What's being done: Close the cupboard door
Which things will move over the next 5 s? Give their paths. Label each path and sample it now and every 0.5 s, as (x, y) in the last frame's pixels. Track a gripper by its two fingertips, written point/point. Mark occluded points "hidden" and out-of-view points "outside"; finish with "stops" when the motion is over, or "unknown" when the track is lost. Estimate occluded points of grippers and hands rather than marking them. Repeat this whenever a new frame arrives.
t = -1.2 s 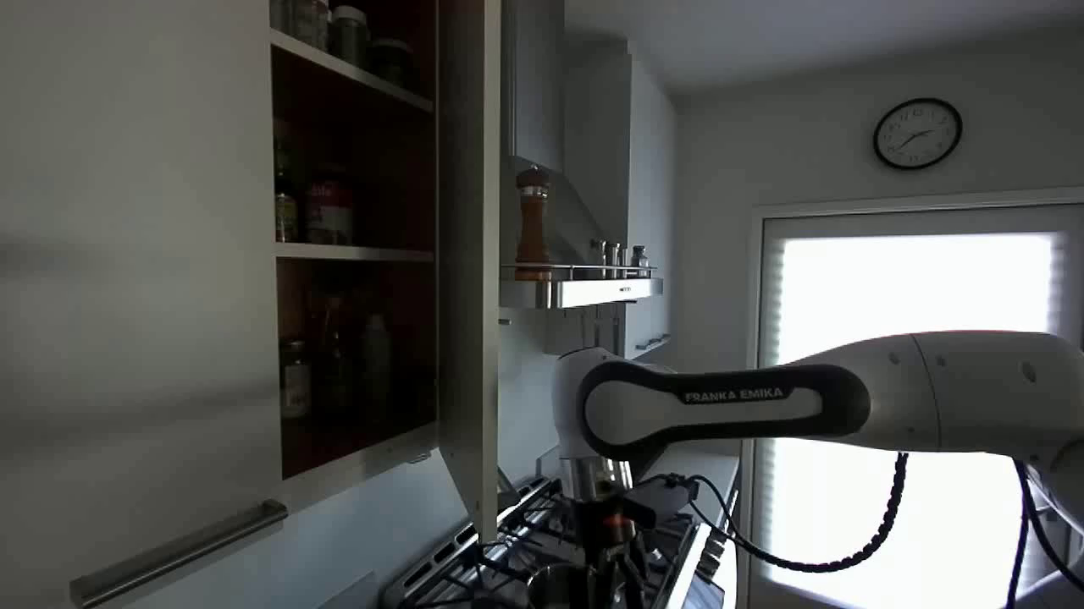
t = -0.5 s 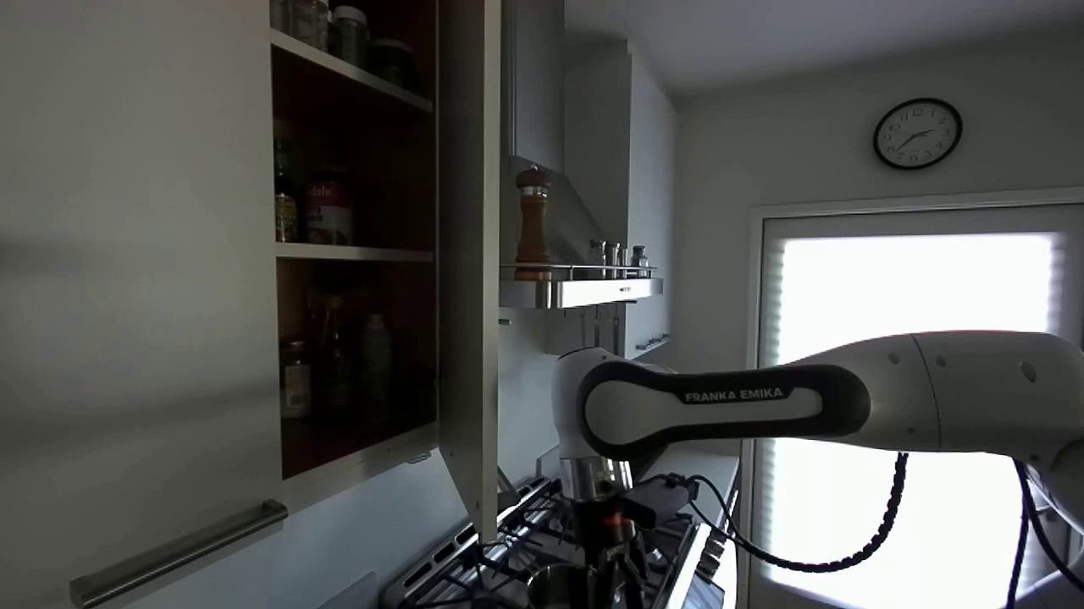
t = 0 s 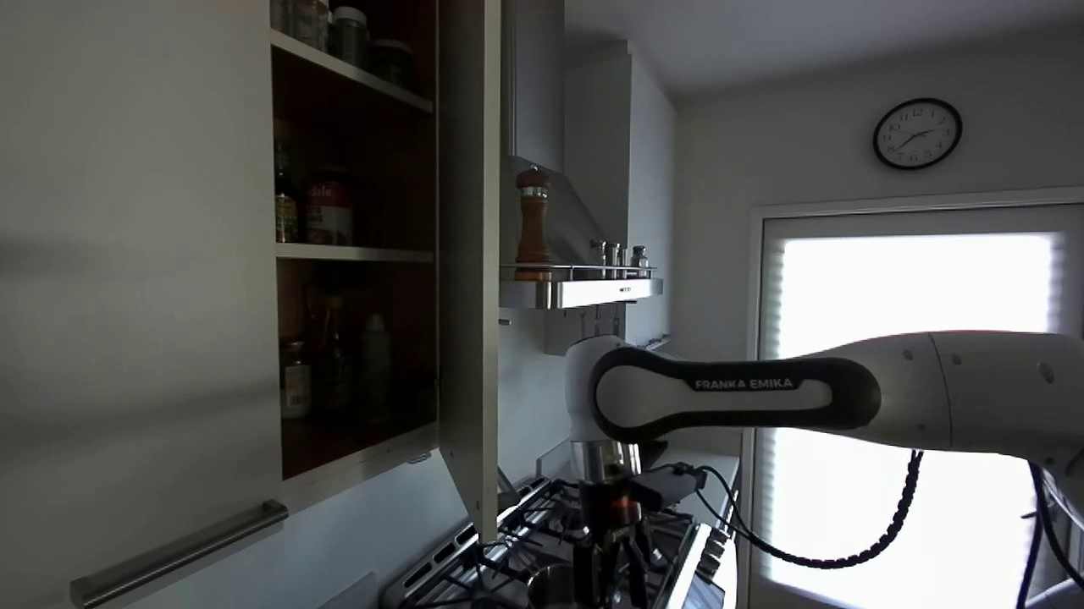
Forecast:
white cupboard door with metal handle: (469, 254) (469, 254) (469, 254) (469, 254) (469, 254) (469, 254) (469, 254) (462, 256) (452, 260) (412, 255) (374, 245)
gripper: (639, 605)/outside (644, 541)/(609, 548) (629, 531)/(593, 528) (567, 484)/(532, 454) (537, 471)/(506, 431) (522, 455)/(496, 403) (499, 434)/(483, 373) (486, 432)/(473, 368) (470, 434)/(458, 369) (436, 447)/(423, 382) (434, 427)/(424, 365)

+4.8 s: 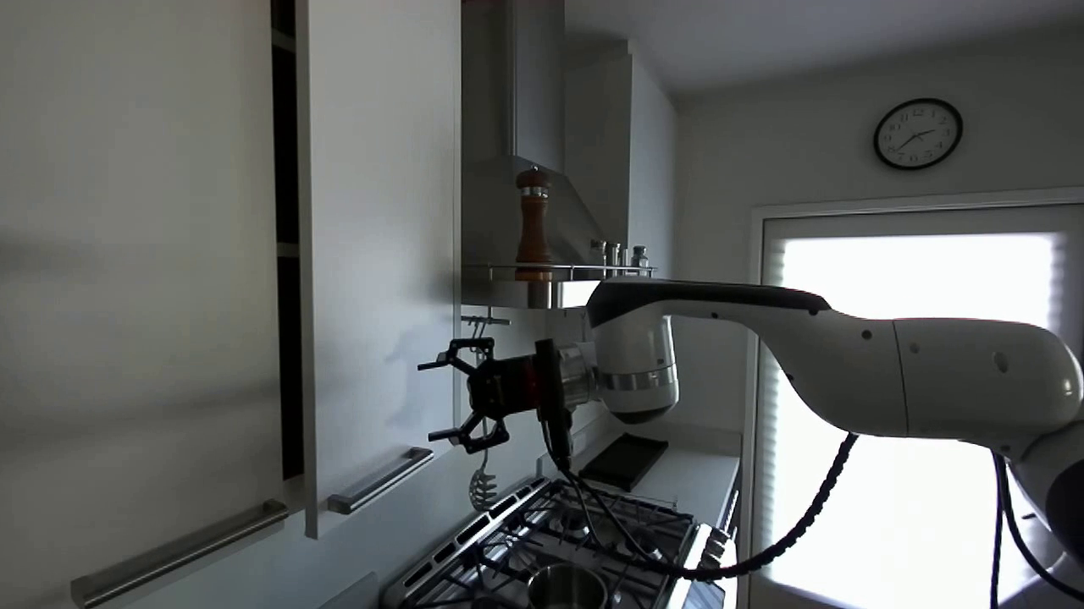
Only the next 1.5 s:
gripper: (427, 437)/(417, 373) (456, 420)/(444, 363) (509, 422)/(488, 380) (570, 413)/(551, 386)

